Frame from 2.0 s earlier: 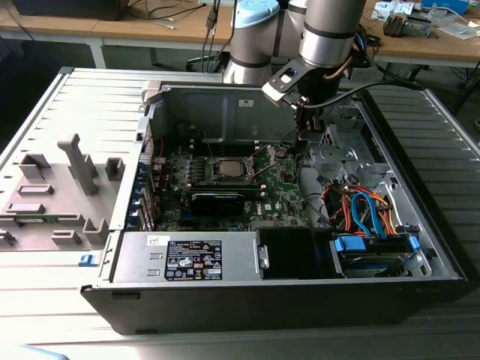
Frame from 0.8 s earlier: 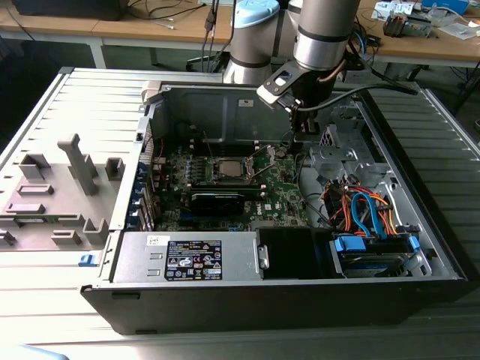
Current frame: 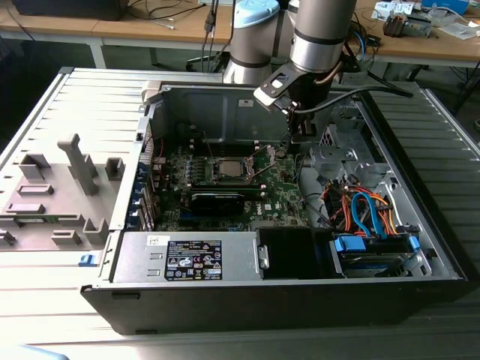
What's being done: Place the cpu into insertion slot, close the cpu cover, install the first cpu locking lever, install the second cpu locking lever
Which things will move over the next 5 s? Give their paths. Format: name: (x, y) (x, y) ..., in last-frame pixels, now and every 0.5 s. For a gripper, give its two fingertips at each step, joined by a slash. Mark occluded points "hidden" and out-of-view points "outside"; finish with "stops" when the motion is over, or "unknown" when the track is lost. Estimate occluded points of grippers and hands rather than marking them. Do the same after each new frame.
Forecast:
metal CPU socket cover: (262, 160) (262, 160) (262, 160) (262, 160) (262, 160) (261, 160) (259, 158) (256, 157) (253, 157) (250, 156) (247, 158)
CPU locking lever: (263, 170) (263, 170) (263, 170) (263, 170) (263, 170) (262, 170) (260, 169) (257, 168) (254, 167) (251, 167) (247, 168)
gripper: (291, 150)/(291, 150) (289, 150)/(289, 150) (289, 151)/(289, 150) (287, 152)/(287, 152) (284, 154)/(284, 154) (283, 157)/(283, 157) (275, 157)/(275, 157) (269, 157)/(269, 157) (265, 157)/(265, 157) (259, 157)/(259, 157) (255, 157)/(255, 157)

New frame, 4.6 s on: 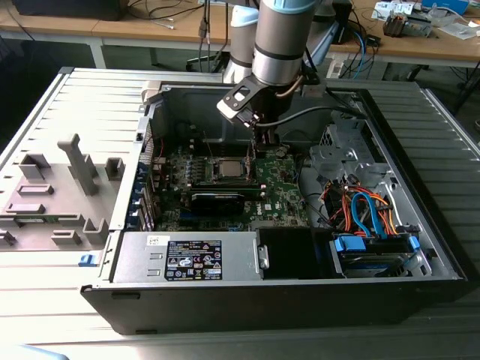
metal CPU socket cover: (250, 156) (246, 158) (242, 160) (238, 162) (234, 164) (232, 166) stops
CPU locking lever: (251, 166) (246, 168) (242, 170) (238, 171) (233, 173) stops
gripper: (259, 157)/(259, 157) (253, 157)/(253, 157) (245, 158)/(245, 158) (240, 160)/(240, 159) (232, 163)/(232, 162) (226, 166)/(226, 166) (223, 169)/(223, 169) (223, 170)/(223, 170) (225, 167)/(225, 167) (234, 167)/(234, 166) (238, 162)/(238, 162)

